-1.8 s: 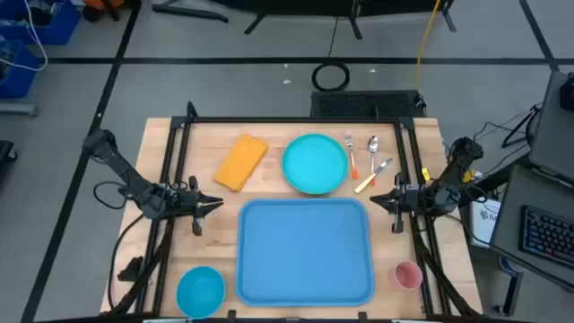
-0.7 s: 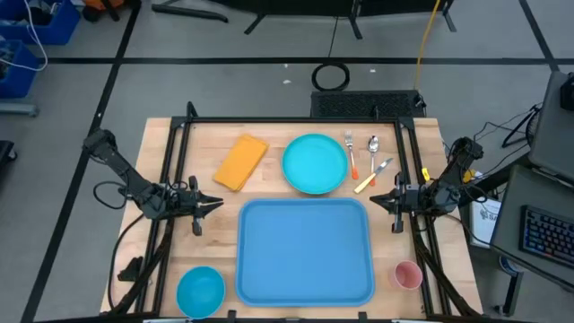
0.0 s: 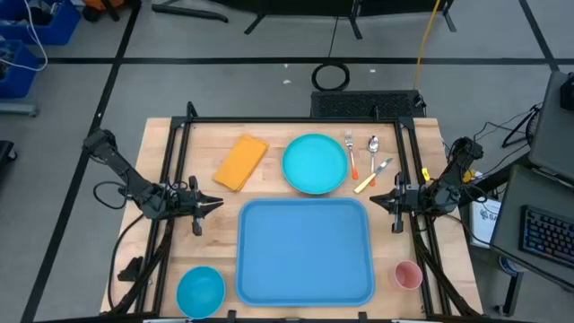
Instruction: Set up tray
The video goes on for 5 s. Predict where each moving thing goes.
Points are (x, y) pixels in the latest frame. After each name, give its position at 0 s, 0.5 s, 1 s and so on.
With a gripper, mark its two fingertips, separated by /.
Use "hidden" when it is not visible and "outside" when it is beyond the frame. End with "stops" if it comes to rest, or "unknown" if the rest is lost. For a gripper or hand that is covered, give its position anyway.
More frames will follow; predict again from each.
robot's right gripper: (370, 198)/(370, 198) (370, 197)/(370, 197) (373, 207)/(373, 207) (371, 228)/(371, 228) (343, 219)/(343, 215) (331, 208)/(330, 202) (327, 192)/(327, 186) (330, 191)/(330, 185) (331, 194)/(330, 188) stops

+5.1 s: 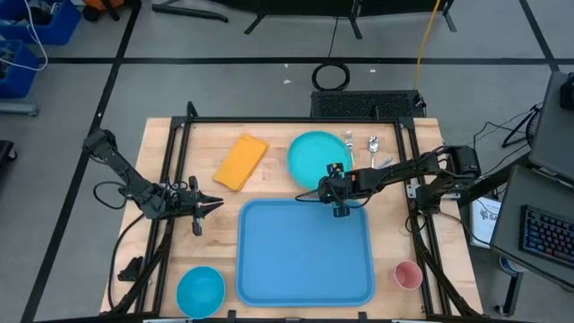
teal plate: (319, 161) (316, 167) (312, 172) (306, 188) (298, 220) (297, 240) (300, 250) (302, 255) (303, 257) (305, 252) (305, 252)
robot's right gripper: (328, 189)/(328, 188) (328, 185)/(328, 185) (324, 195)/(324, 195) (312, 225)/(312, 225) (310, 257)/(310, 257) (314, 272)/(314, 272) (318, 284)/(318, 284) (322, 289)/(322, 289) stops

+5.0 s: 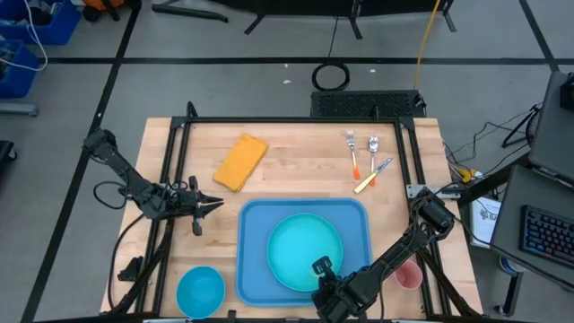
robot's left gripper: (224, 200)/(224, 203) (224, 200)/(224, 203) (224, 200)/(224, 203) (224, 200)/(224, 203) (224, 200)/(224, 203) (223, 200)/(224, 203) (220, 192)/(220, 194) (221, 198)/(220, 200) (238, 236)/(238, 240) (223, 274)/(223, 278) (210, 299)/(210, 304)
robot's right gripper: (323, 287)/(323, 286) (324, 289)/(322, 286) (318, 292)/(315, 285) (313, 295)/(309, 286) (312, 293)/(308, 285) (310, 303)/(307, 294) (310, 304)/(307, 294) (314, 308)/(312, 299) (315, 309)/(313, 300) (314, 307)/(312, 298) (306, 300)/(305, 291)

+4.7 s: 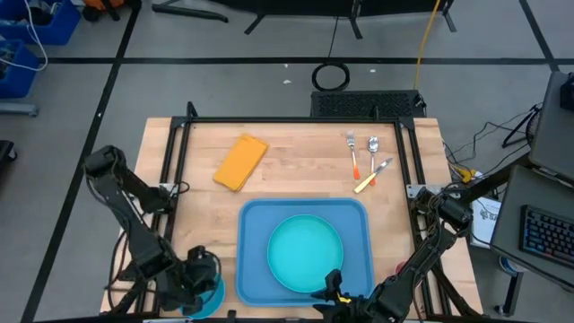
blue bowl: (200, 292) (200, 292) (200, 292) (201, 292) (204, 287) (220, 270) (240, 252) (260, 238) (280, 242) (300, 246) (300, 249)
robot's left gripper: (216, 284)/(216, 288) (212, 304)/(212, 312) (216, 308)/(217, 321) (215, 305)/(218, 318) (213, 305)/(213, 313) (214, 306)/(214, 307) (236, 280)/(236, 281) (266, 258)/(266, 259) (284, 257)/(284, 257) (294, 267)/(294, 267) (293, 270)/(293, 270)
robot's right gripper: (312, 305)/(311, 296) (305, 298)/(304, 289) (304, 298)/(303, 289) (304, 298)/(302, 289) (303, 298)/(302, 289) (303, 298)/(302, 289) (306, 297)/(306, 288) (314, 293)/(316, 286) (327, 291)/(331, 284) (333, 295)/(338, 287) (333, 295)/(337, 287)

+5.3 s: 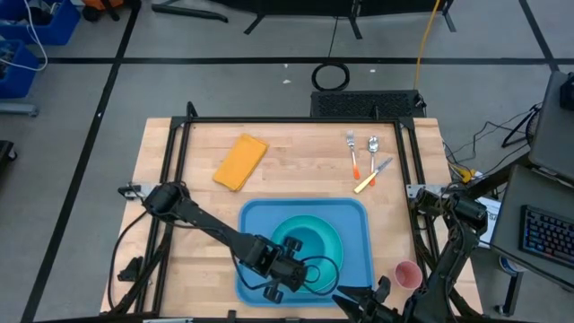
robot's left gripper: (295, 272)/(295, 272) (296, 272)/(296, 273) (296, 273)/(296, 273) (296, 270)/(295, 272) (298, 271)/(297, 276) (301, 271)/(299, 276) (298, 260)/(297, 266) (285, 268)/(285, 274) (262, 277)/(261, 284) stops
robot's right gripper: (333, 295)/(337, 287) (333, 295)/(337, 287) (332, 295)/(337, 287) (332, 295)/(337, 287) (332, 295)/(337, 287) (331, 292)/(336, 285) (331, 292)/(336, 284) (330, 296)/(335, 288) (327, 295)/(332, 286) (318, 263)/(324, 254) (308, 265)/(311, 259)

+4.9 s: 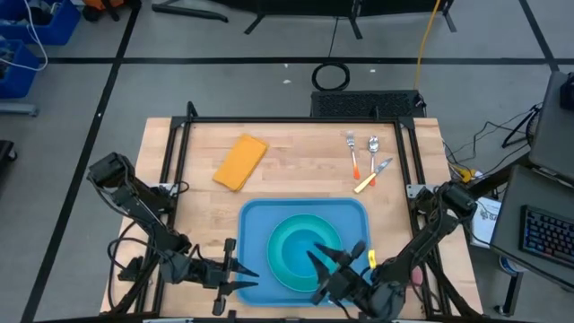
robot's right gripper: (309, 250)/(315, 243) (311, 288)/(311, 285) (347, 286)/(348, 283) (379, 282)/(381, 279) (393, 281)/(400, 273) (394, 285)/(402, 278) (397, 285)/(403, 279) (400, 283)/(401, 282) (395, 275)/(395, 275) (382, 255)/(382, 255) (370, 231)/(370, 231)

